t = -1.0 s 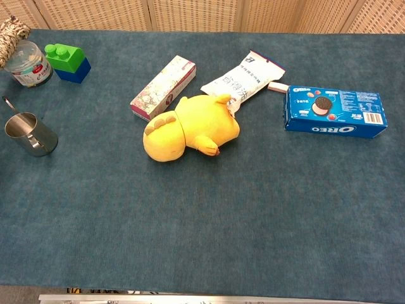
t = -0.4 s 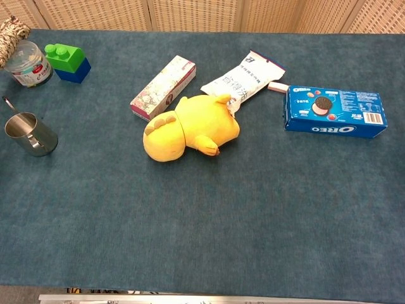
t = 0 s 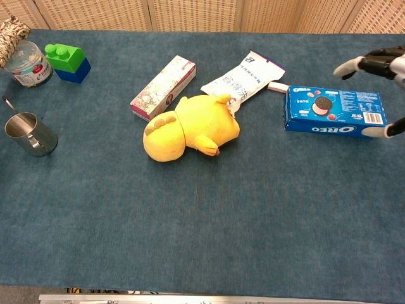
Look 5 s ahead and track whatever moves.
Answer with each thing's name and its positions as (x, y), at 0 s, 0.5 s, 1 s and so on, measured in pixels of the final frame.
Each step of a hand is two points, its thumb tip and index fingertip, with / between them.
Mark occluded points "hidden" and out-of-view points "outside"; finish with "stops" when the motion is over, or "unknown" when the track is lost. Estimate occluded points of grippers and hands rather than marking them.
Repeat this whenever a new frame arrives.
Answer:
five-fingered robot hand: (363, 132)/(335, 73) (277, 146)/(223, 105) (207, 174)/(149, 126) (167, 180)/(115, 133) (165, 180)/(118, 141) (167, 173)/(118, 133) (152, 190)/(114, 145) (168, 180)/(132, 136) (162, 178)/(123, 132) (173, 179)/(135, 136) (184, 155)/(144, 99)

